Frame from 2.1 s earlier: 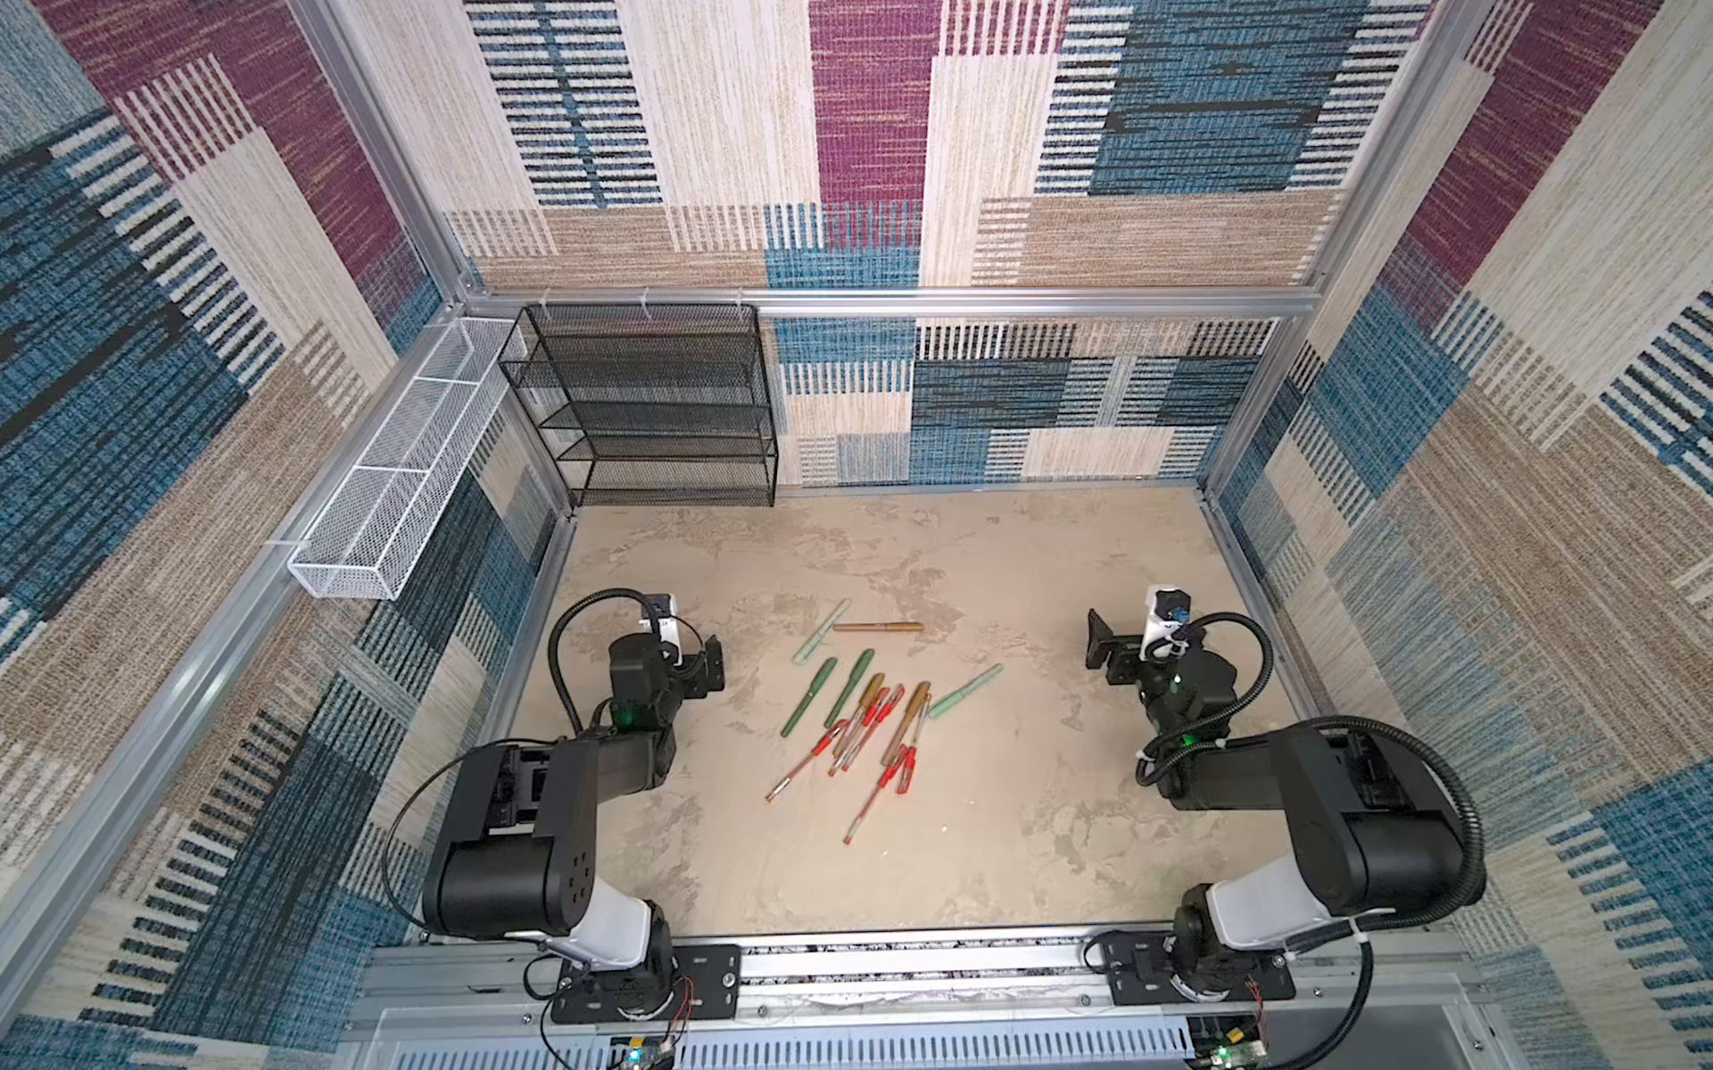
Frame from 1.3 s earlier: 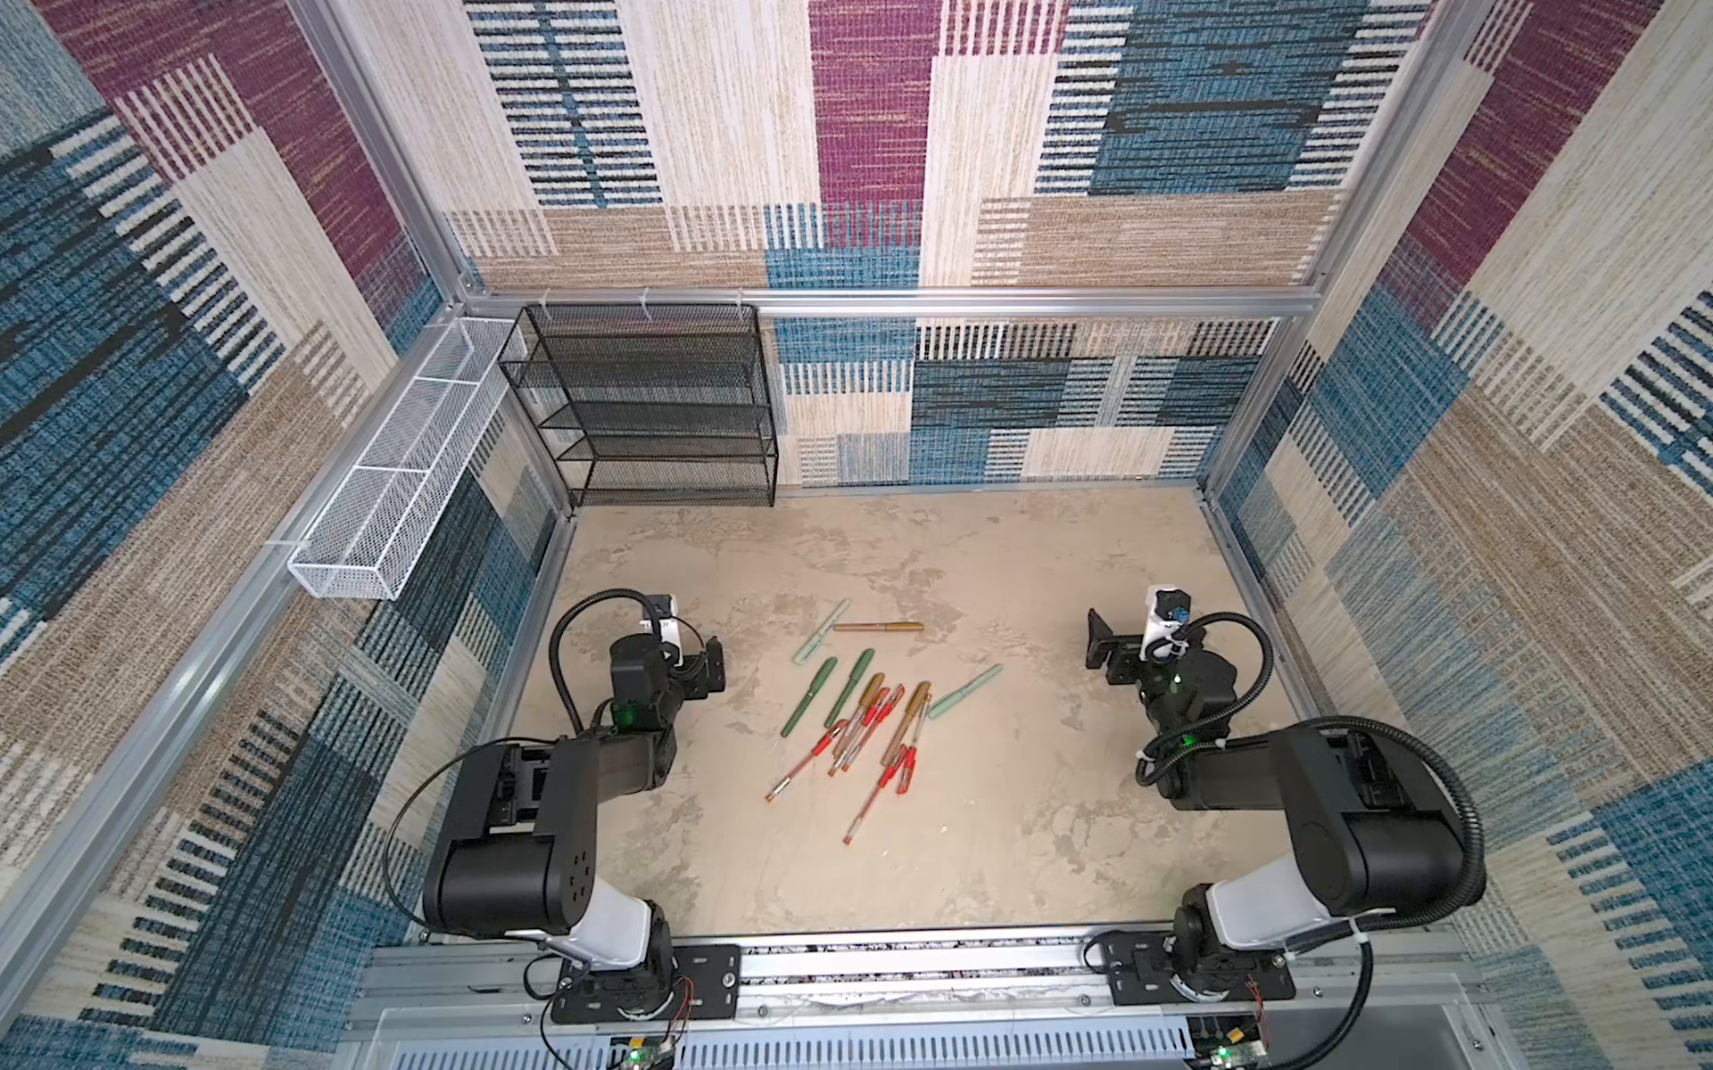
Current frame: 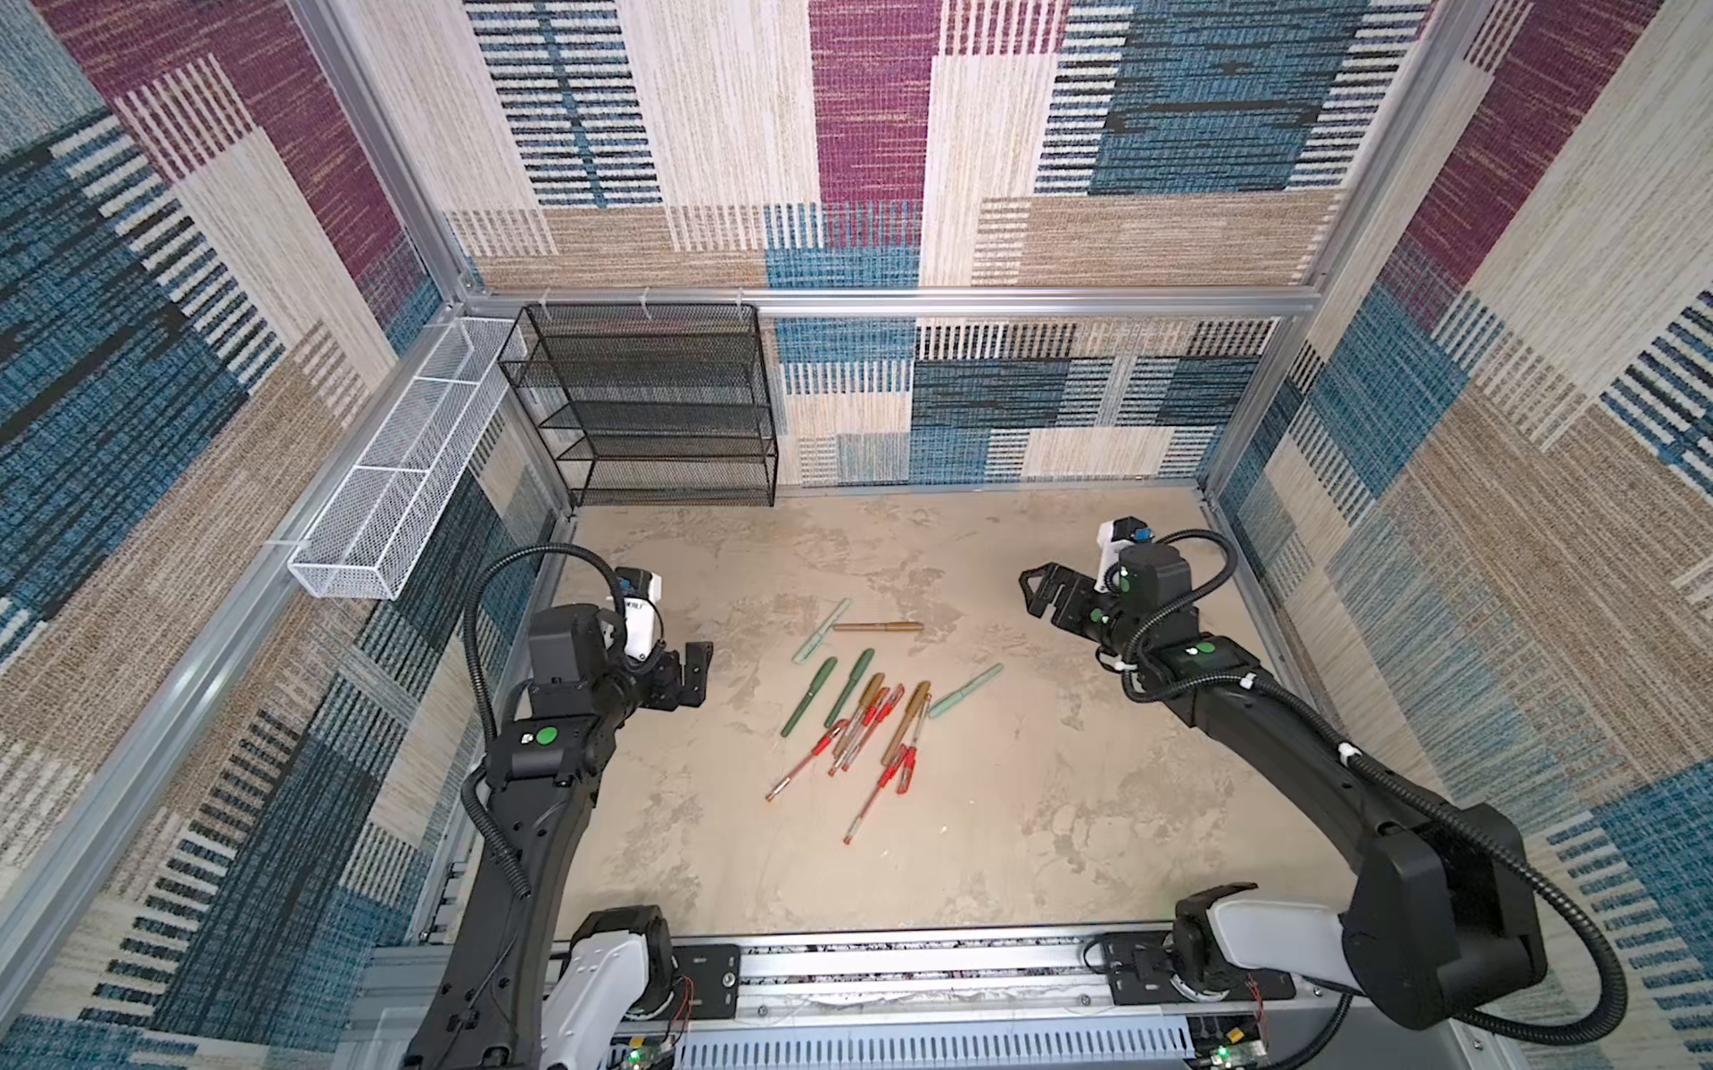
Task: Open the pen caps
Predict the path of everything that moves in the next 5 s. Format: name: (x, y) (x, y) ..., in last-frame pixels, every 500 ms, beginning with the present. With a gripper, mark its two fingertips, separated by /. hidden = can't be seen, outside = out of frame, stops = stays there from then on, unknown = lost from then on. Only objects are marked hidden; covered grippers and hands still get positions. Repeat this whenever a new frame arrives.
light green pen: (969, 687) (969, 687) (969, 687) hidden hidden hidden hidden (1009, 610) (981, 581) (935, 635) (904, 642)
light green pen cap: (942, 704) (942, 704) (942, 704) hidden hidden hidden hidden (993, 578) (963, 559) (909, 639) hidden
robot's left gripper: (636, 638)/(709, 647) (651, 646)/(720, 657) (657, 648)/(725, 659) (661, 648)/(729, 660) (663, 647)/(730, 659) (669, 647)/(734, 659) (687, 641)/(747, 657) (722, 639)/(772, 661) (747, 590)/(789, 617) (776, 589)/(809, 618) (856, 610)/(876, 650)
robot's right gripper: (1024, 577)/(1078, 599) (962, 636)/(1018, 654) (946, 674)/(1002, 688) (960, 715)/(1002, 720) (988, 736)/(1016, 737) (979, 733)/(999, 728) (990, 728)/(999, 725) (1003, 635)/(1013, 631) (985, 598)/(994, 589) (970, 642)/(970, 632) (904, 638)/(899, 629)

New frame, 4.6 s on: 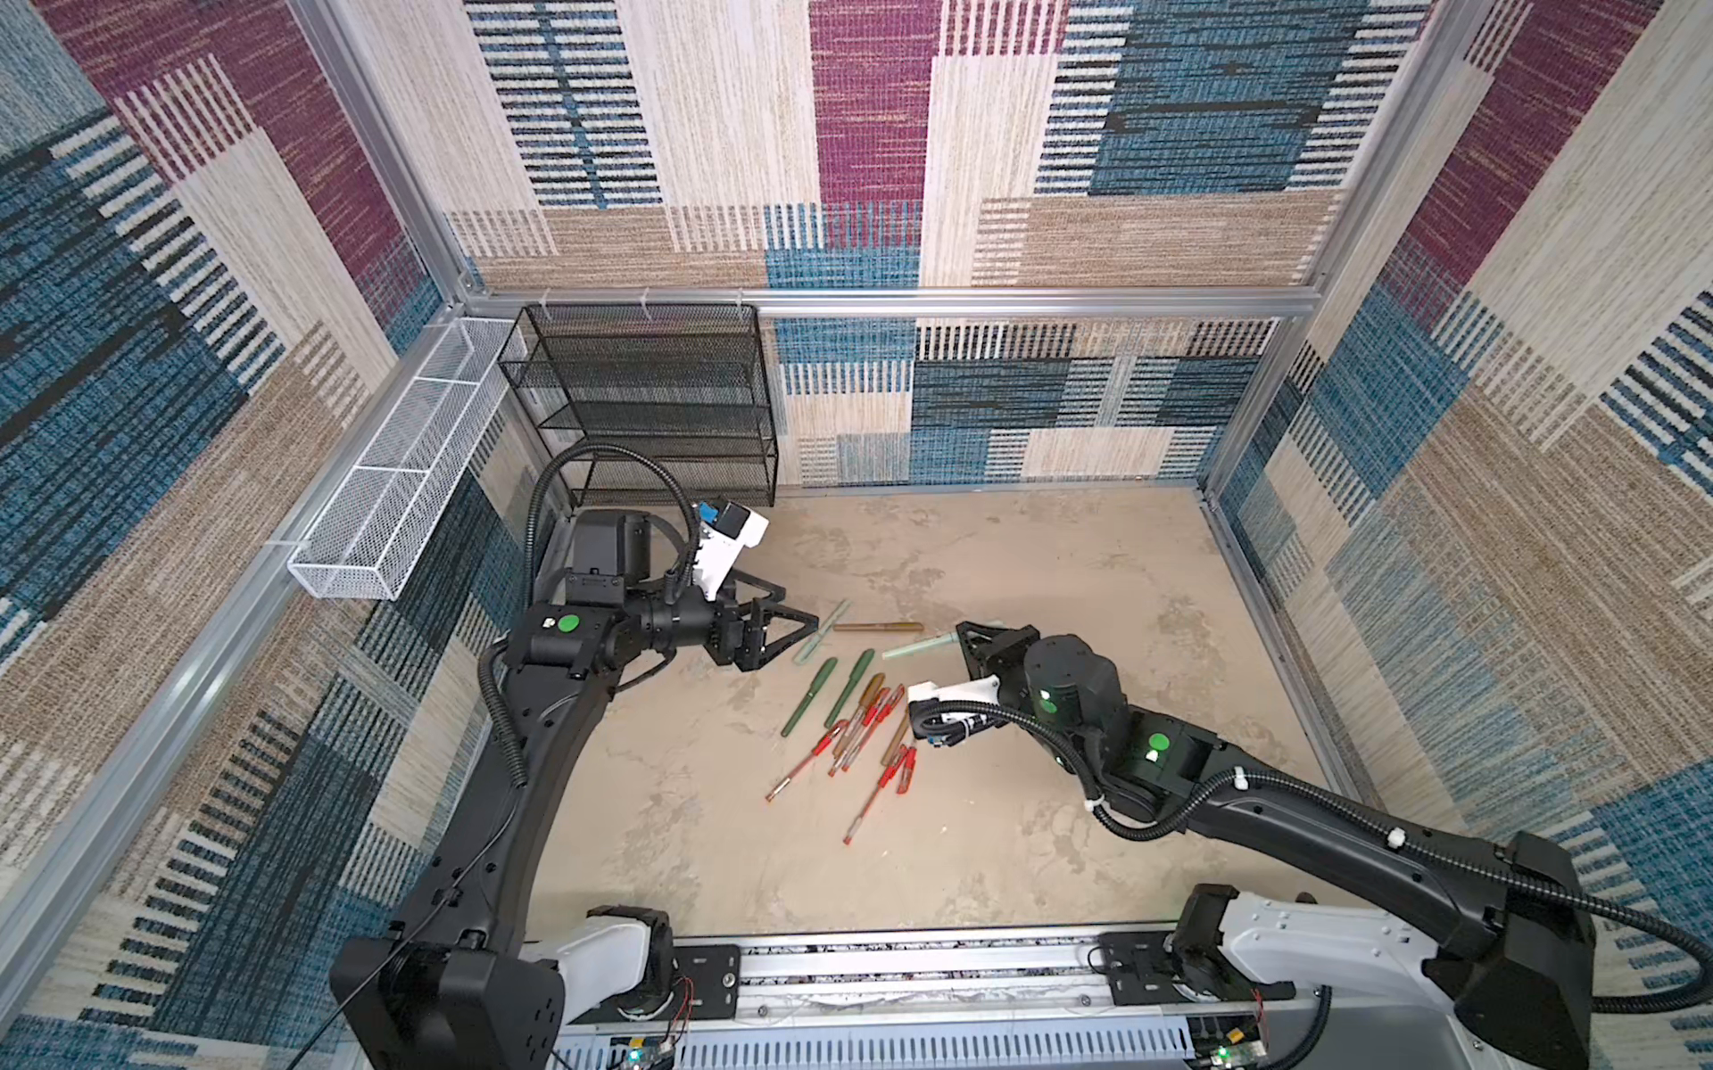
light green pen: (929, 642) (901, 642) (873, 642) (823, 620) (774, 597) (758, 583) (764, 573) (767, 570) (776, 584) (773, 597) (763, 606)
light green pen cap: (902, 650) hidden hidden hidden (760, 543) (763, 540) (769, 534) (773, 531) (780, 546) (773, 560) (760, 568)
robot's left gripper: (784, 593)/(816, 623) (863, 618)/(882, 659) (874, 654)/(879, 669) (851, 667)/(854, 672) (761, 592)/(764, 592) (770, 585)/(772, 586) stops
robot's right gripper: (963, 635)/(961, 626) (903, 639)/(898, 631) (894, 642)/(889, 634) (897, 654)/(887, 615) (809, 664)/(840, 610) (765, 652)/(786, 632) (760, 635)/(772, 625) (754, 620)/(755, 619) (773, 635)/(777, 633) (764, 642)/(767, 640) (756, 651)/(761, 649)

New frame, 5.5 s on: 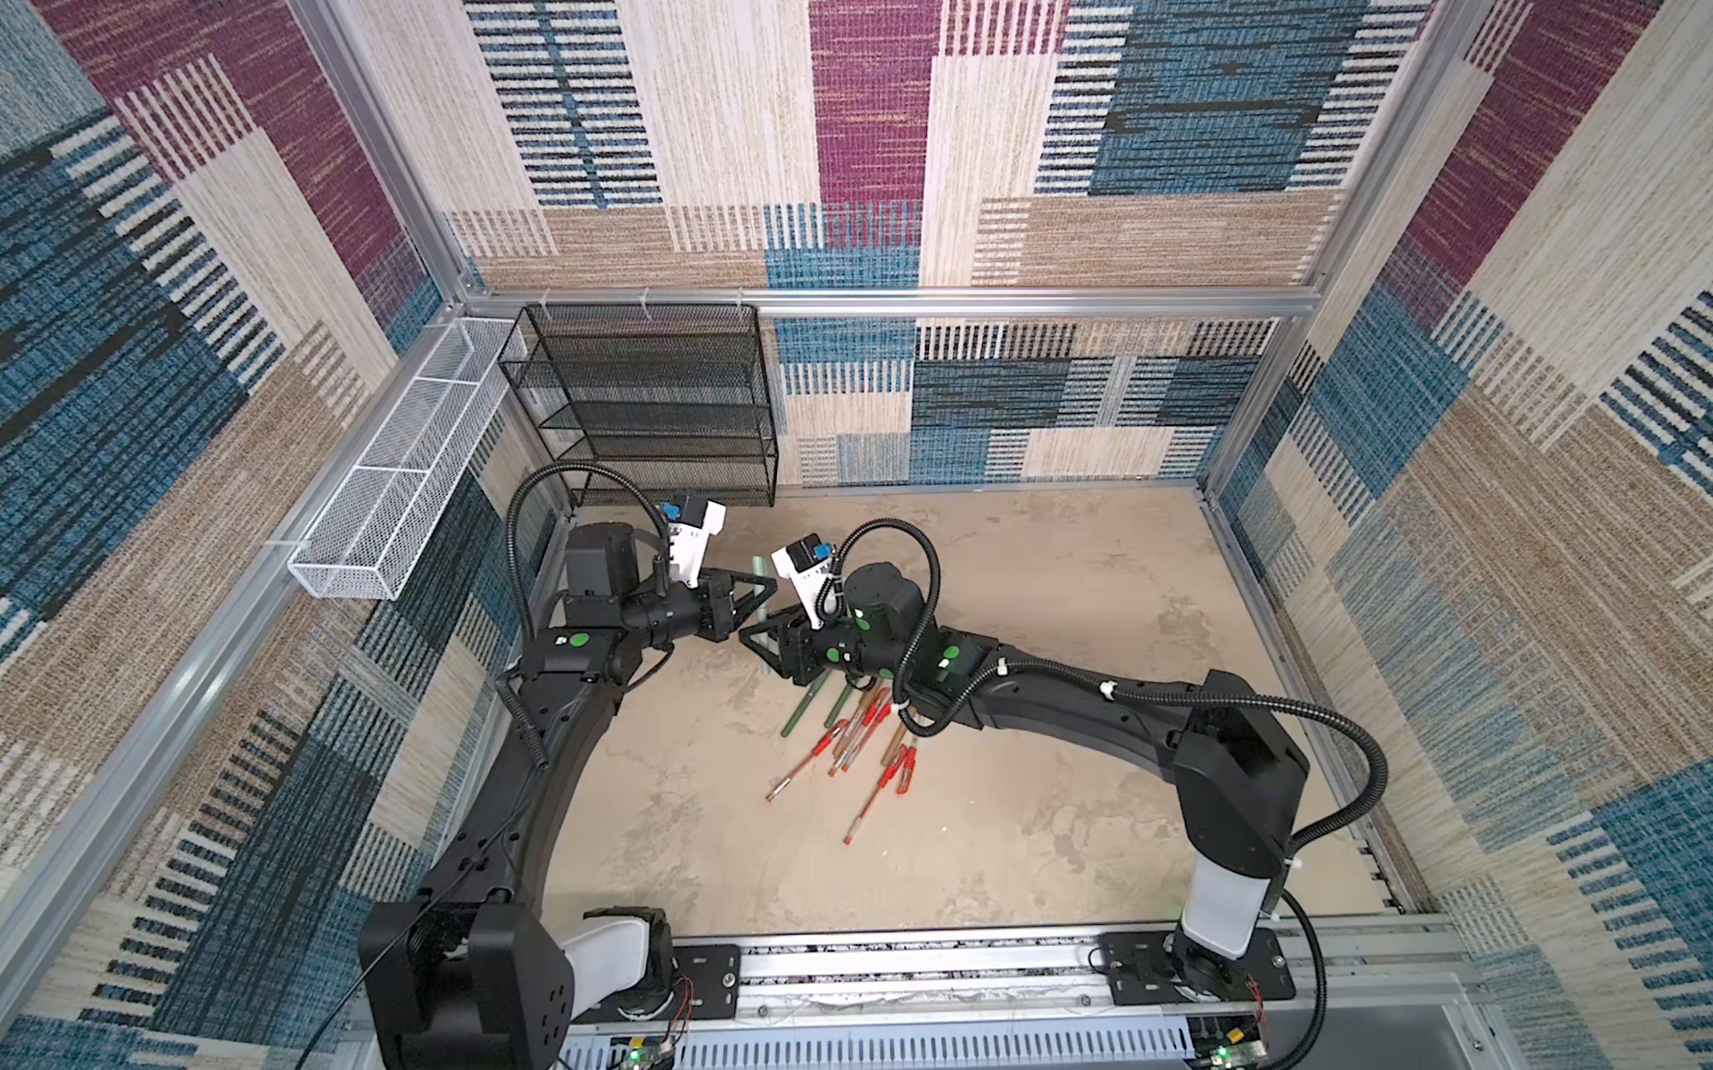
light green pen: (763, 613) (772, 627) (845, 681) (956, 639) (1006, 645) (1013, 638) (1023, 623) (1038, 597) stops
light green pen cap: (757, 575) (767, 592) (747, 562) hidden hidden hidden (682, 631) stops
robot's left gripper: (769, 583)/(774, 584) (773, 594)/(778, 595) (740, 552)/(745, 551) (708, 602)/(715, 602) (688, 632)/(695, 632) (674, 632)/(695, 634) (663, 606)/(718, 612) (667, 630)/(728, 638) stops
robot's right gripper: (741, 634)/(759, 622) (756, 639)/(762, 636) (813, 714)/(819, 711) (941, 656)/(948, 655) (991, 660)/(998, 659) (994, 662)/(1001, 661) (1013, 623)/(1020, 623) (1048, 557)/(1056, 557) (1034, 587)/(1041, 588) (1031, 584)/(1043, 584) (1036, 569)/(1056, 570)

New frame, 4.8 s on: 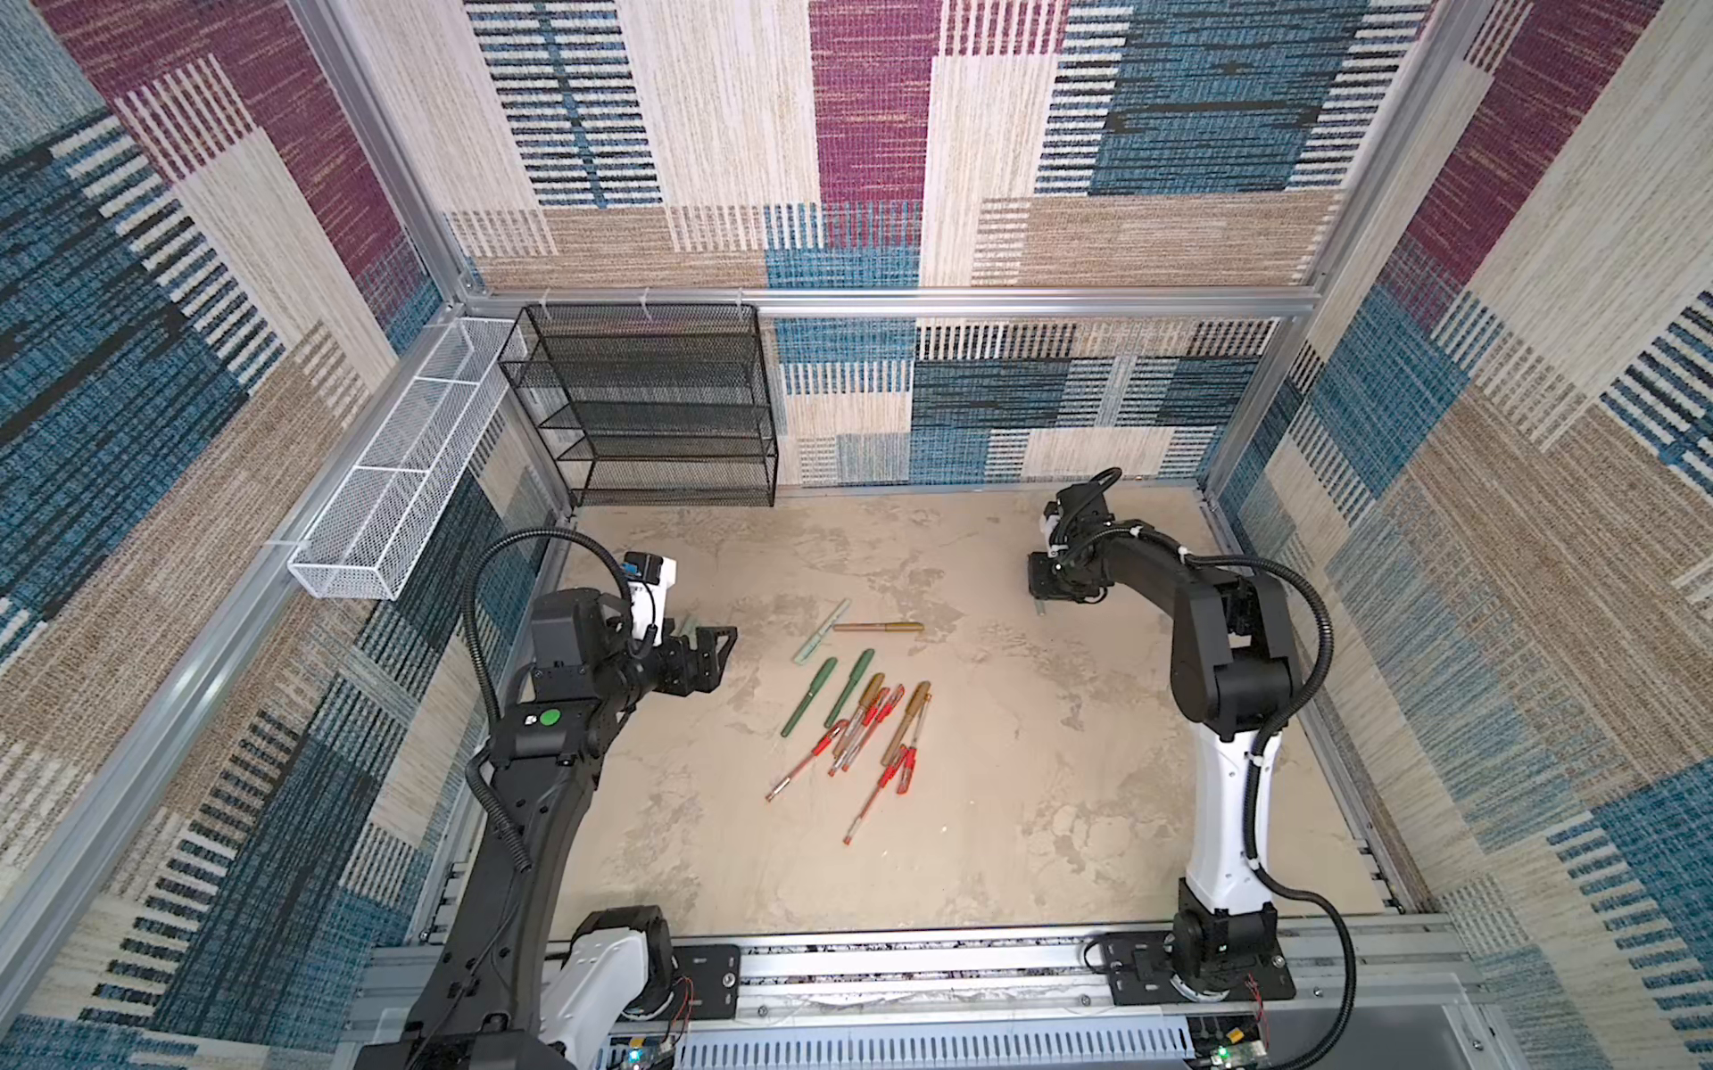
light green pen: (822, 629) (822, 629) (822, 629) (822, 629) hidden hidden hidden hidden (859, 653) (874, 632) (887, 622)
light green pen cap: (806, 647) (806, 647) (806, 647) (806, 647) hidden hidden hidden hidden hidden (859, 594) (864, 596)
robot's left gripper: (673, 624)/(734, 632) (695, 609)/(749, 622) (759, 614)/(799, 634) (781, 628)/(811, 642) (804, 651)/(824, 663) (803, 656)/(812, 663) (791, 645)/(798, 649) (806, 615)/(809, 624) (807, 625)/(803, 634) (844, 576)/(839, 582) (849, 580)/(843, 585)
robot's right gripper: (1031, 587)/(1049, 588) (1050, 567)/(1081, 568) (1086, 628)/(1139, 623) (1102, 642)/(1175, 630) (1104, 639)/(1179, 627) (1104, 637)/(1179, 625) (1100, 639)/(1172, 626) (1062, 619)/(1112, 596) (973, 581)/(1004, 564) (881, 600)/(905, 587) (875, 619)/(891, 610)

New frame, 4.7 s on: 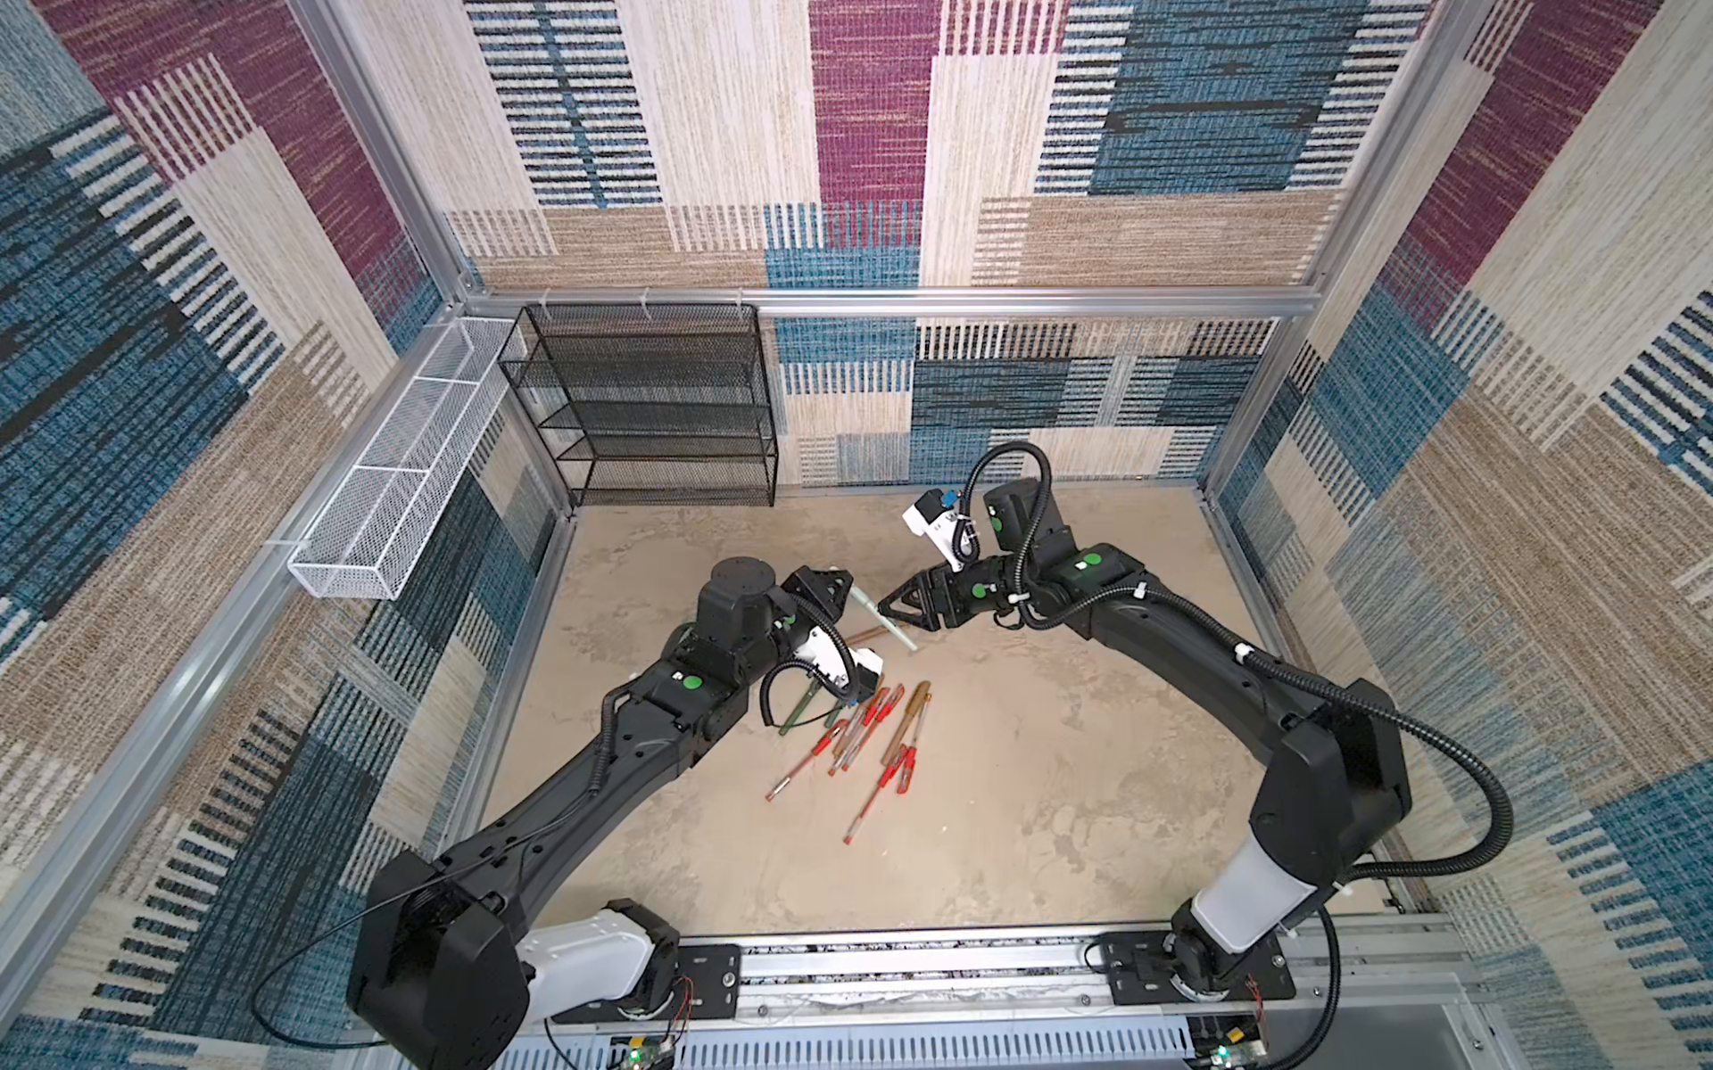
light green pen: (883, 618) (890, 625) (897, 631) (895, 620) (893, 609) (886, 605) (874, 613) (862, 622) (876, 666) (932, 655) (980, 662)
light green pen cap: (859, 594) (867, 598) (875, 602) (880, 590) (886, 577) (883, 573) (870, 580) (856, 587) (794, 541) hidden hidden
robot's left gripper: (849, 575)/(843, 581) (853, 580)/(847, 585) (860, 572)/(833, 598) (824, 505)/(839, 569) (843, 572)/(876, 597) (872, 586)/(888, 594) (876, 586)/(879, 586) (858, 593)/(862, 593) (784, 530)/(789, 530) (751, 613)/(756, 614) (714, 626)/(719, 628)
robot's right gripper: (880, 608)/(901, 598) (873, 628)/(887, 619) (885, 639)/(889, 637) (916, 627)/(920, 625) (908, 617)/(913, 615) (866, 631)/(871, 629) (856, 630)/(862, 628) (851, 645)/(856, 643) (864, 699)/(869, 697) (923, 676)/(929, 675) (982, 684)/(988, 683)

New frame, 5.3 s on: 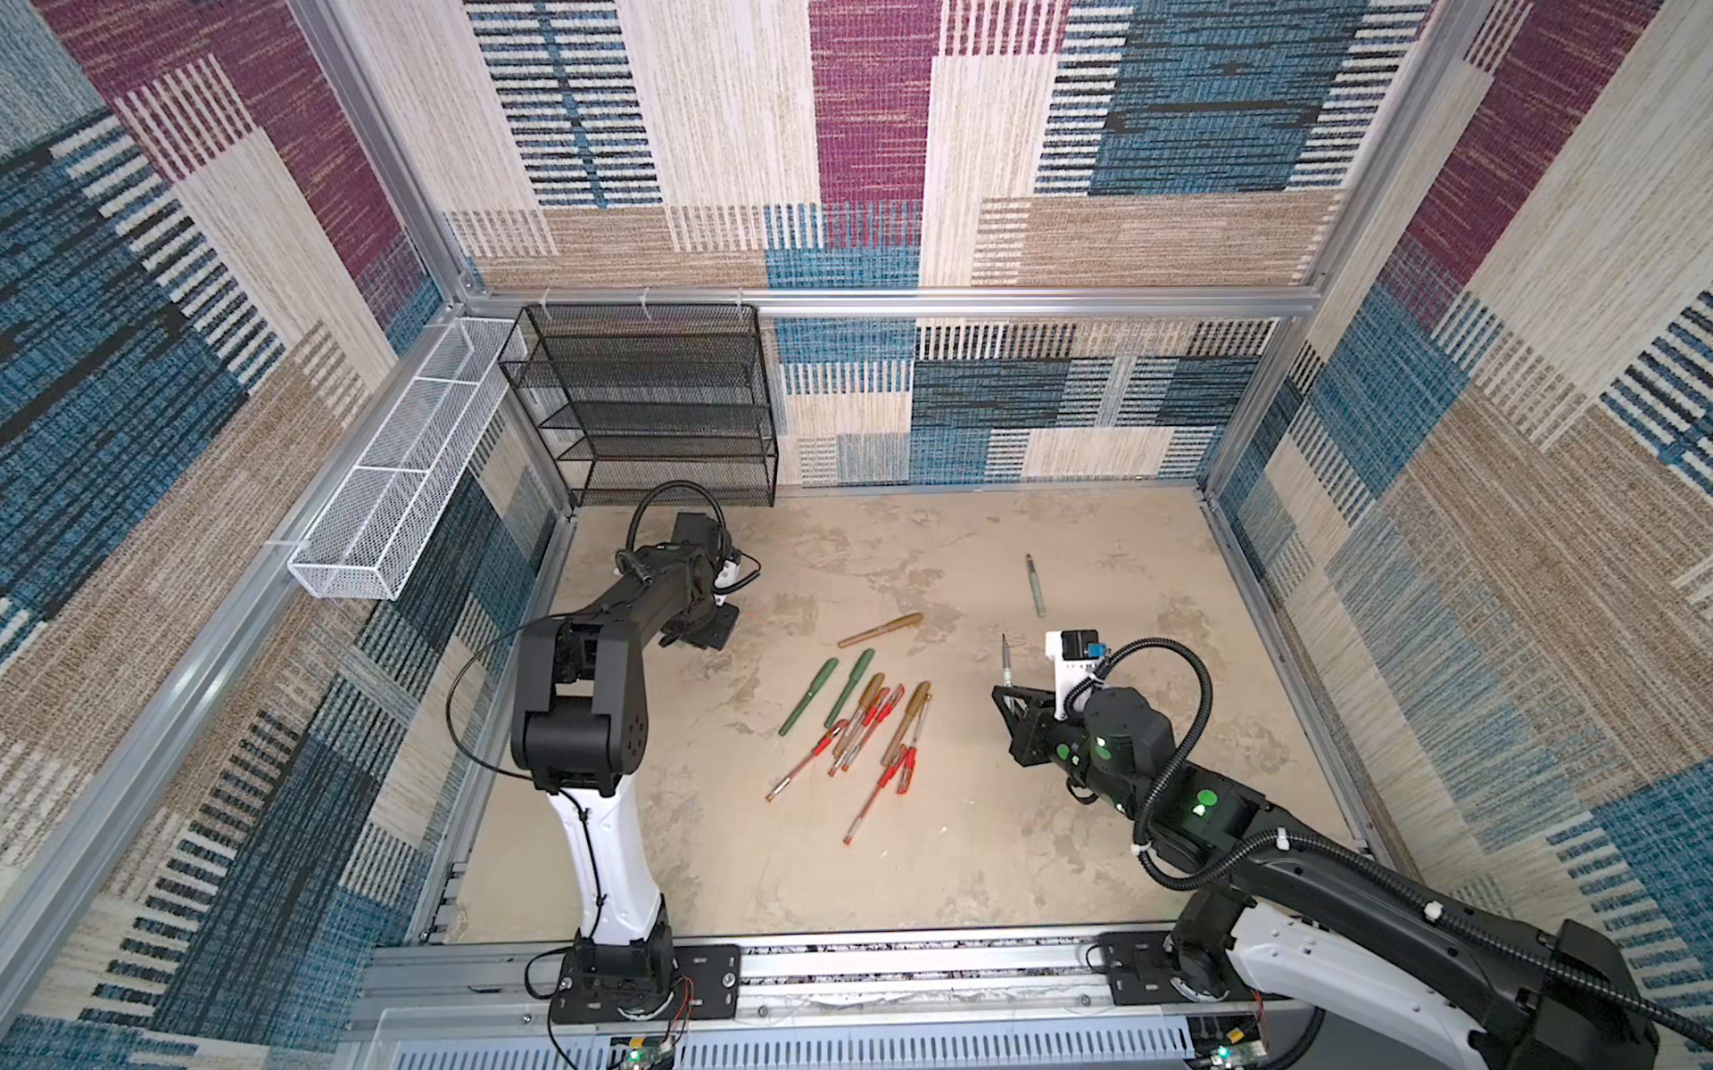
light green pen: (1006, 671) (1006, 663) (1001, 637) (1008, 561) (1036, 535) (1049, 564) (1049, 580) (1049, 580) hidden (1049, 580) (1049, 580)
robot's left gripper: (703, 635)/(709, 638) (693, 623)/(711, 630) (684, 607)/(723, 619) (673, 629)/(735, 645) (667, 624)/(734, 639) (663, 626)/(731, 640) stops
robot's right gripper: (994, 692)/(1001, 691) (994, 685)/(1001, 685) (989, 660)/(996, 660) (996, 585)/(1003, 584) (1038, 545)/(1044, 545) (1048, 564)/(1054, 564) (1048, 582)/(1056, 582) (1049, 574)/(1064, 574) (996, 573)/(1028, 573) (867, 643)/(903, 641) (792, 671)/(827, 669)

